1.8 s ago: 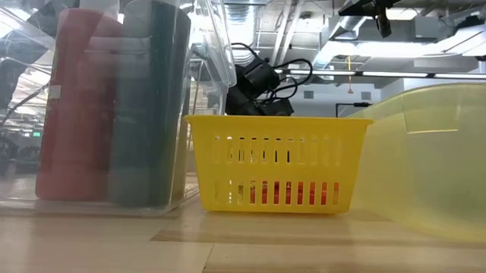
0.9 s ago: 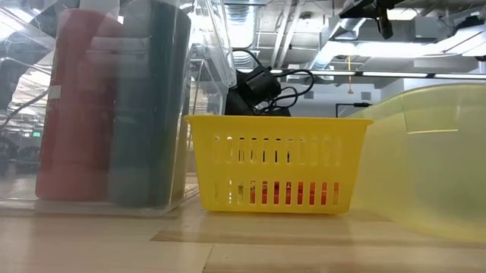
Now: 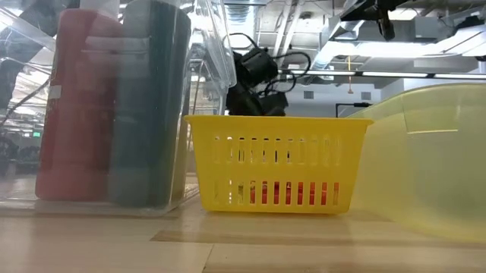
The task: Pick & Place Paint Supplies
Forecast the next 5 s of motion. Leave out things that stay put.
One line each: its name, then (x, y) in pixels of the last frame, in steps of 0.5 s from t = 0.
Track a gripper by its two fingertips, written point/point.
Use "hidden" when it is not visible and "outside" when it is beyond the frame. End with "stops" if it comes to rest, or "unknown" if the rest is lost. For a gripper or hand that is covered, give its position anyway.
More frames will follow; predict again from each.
orange-handled scissors: hidden hidden (279, 75) (279, 58) (279, 57) (279, 56) (279, 56) (282, 58) (285, 60) (298, 74) (325, 84)
robot's left gripper: (282, 156)/(282, 156) (287, 114)/(287, 114) (289, 61)/(289, 61) (286, 51)/(286, 51) (288, 45)/(288, 45) (290, 43)/(290, 43) (288, 46)/(288, 46) (288, 46)/(288, 46) (284, 32)/(287, 30) (257, 28)/(261, 25) (224, 30)/(226, 29)
robot's right gripper: (339, 20)/(340, 21) (342, 27)/(343, 28) (332, 39)/(336, 45) (299, 29)/(305, 48) (287, 39)/(293, 56) (277, 40)/(283, 57) (280, 47)/(283, 57) (281, 51)/(282, 53) (284, 56)/(284, 58) (294, 72)/(295, 73) (317, 82)/(318, 83)

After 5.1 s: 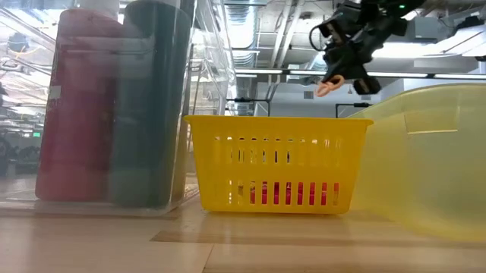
orange-handled scissors: (330, 85) (339, 61) (347, 37) (353, 18) (283, 12) (260, 18) (261, 28) (262, 42) (265, 59) (266, 76) (269, 94)
robot's left gripper: (218, 28)/(220, 27) (194, 33)/(194, 33) (192, 6)/(192, 6) outside outside outside outside outside outside outside outside
robot's right gripper: (323, 83)/(324, 85) (340, 68)/(341, 70) (357, 48)/(359, 51) (351, 19)/(353, 23) (291, 14)/(294, 18) (268, 23)/(271, 27) (265, 37)/(269, 40) (260, 50)/(263, 53) (269, 67)/(272, 70) (266, 85)/(270, 88) (269, 102)/(273, 105)

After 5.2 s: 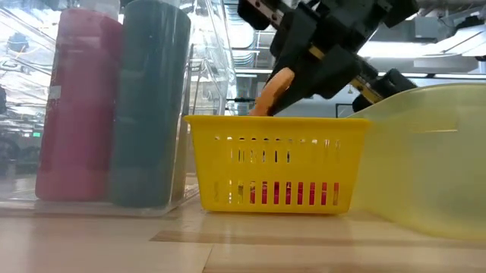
orange-handled scissors: (270, 100) (281, 121) (276, 126) (273, 131) (270, 130) (268, 131) (263, 152) (258, 172) (254, 189) stops
robot's right gripper: (269, 106)/(273, 109) (281, 121)/(285, 124) (277, 123)/(280, 126) (271, 128)/(275, 131) (269, 127)/(272, 130) (265, 127)/(274, 133) (263, 127)/(271, 134) (260, 126)/(277, 139) (253, 124)/(273, 141) (260, 108)/(276, 122) (286, 68)/(299, 81)

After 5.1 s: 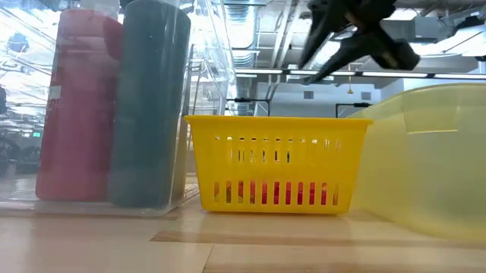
robot's left gripper: outside outside (186, 6)/outside (195, 72)/(200, 67) (187, 126)/(183, 126) (189, 153)/(184, 155) (180, 167)/(174, 168) (180, 167)/(174, 168) (179, 165)/(173, 166) (179, 173)/(174, 173) (176, 175)/(174, 175)
robot's right gripper: (299, 70)/(312, 81) (328, 71)/(339, 78) (329, 51)/(336, 58) (319, 52)/(327, 59) (311, 52)/(318, 59) (311, 57)/(318, 63) stops

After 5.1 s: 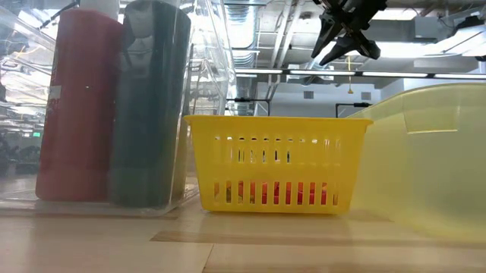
black-handled paintbrush: hidden hidden hidden hidden hidden (264, 71) (274, 52) (274, 50) (275, 48) (278, 43) (278, 48)
robot's left gripper: (175, 176)/(174, 176) (175, 167)/(175, 167) (177, 161)/(177, 161) (188, 149)/(188, 149) (221, 97)/(221, 97) (233, 70)/(233, 70) (242, 51)/(242, 51) (242, 50)/(242, 50) (243, 49)/(243, 49) (246, 45)/(246, 45) (246, 45)/(246, 45)
robot's right gripper: (314, 59)/(320, 65) (314, 59)/(320, 65) (314, 59)/(320, 65) (313, 58)/(320, 65) (304, 48)/(308, 55) (299, 36)/(300, 42) (289, 33)/(290, 38) (274, 40)/(274, 46) (274, 47)/(274, 52) (277, 50)/(277, 55) (280, 53)/(280, 55)

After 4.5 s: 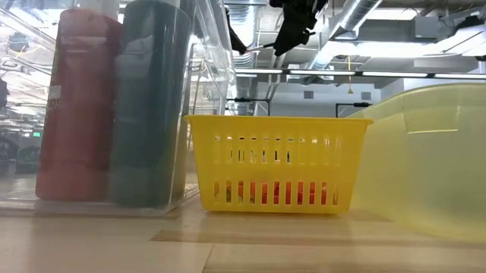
black-handled paintbrush: (278, 43) (278, 48) (278, 52) (281, 59) (299, 76) (307, 80) (312, 82) (318, 75) (324, 66) (336, 75) (355, 86)
robot's left gripper: (246, 45)/(246, 45) (246, 45)/(246, 45) (245, 43)/(245, 43) (224, 24)/(224, 24) (200, 20)/(201, 20) (193, 24)/(193, 23) (176, 30)/(176, 30) (152, 18)/(152, 18) (133, 39)/(133, 39) (134, 61)/(134, 61) (137, 76)/(137, 76)
robot's right gripper: (277, 50)/(277, 55) (280, 53)/(280, 55) (279, 54)/(279, 54) (284, 66)/(284, 66) (297, 85)/(297, 85) (306, 88)/(306, 89) (307, 90)/(307, 91) (309, 78)/(310, 78) (323, 71)/(324, 71) (335, 76)/(336, 77) (356, 88)/(357, 88)

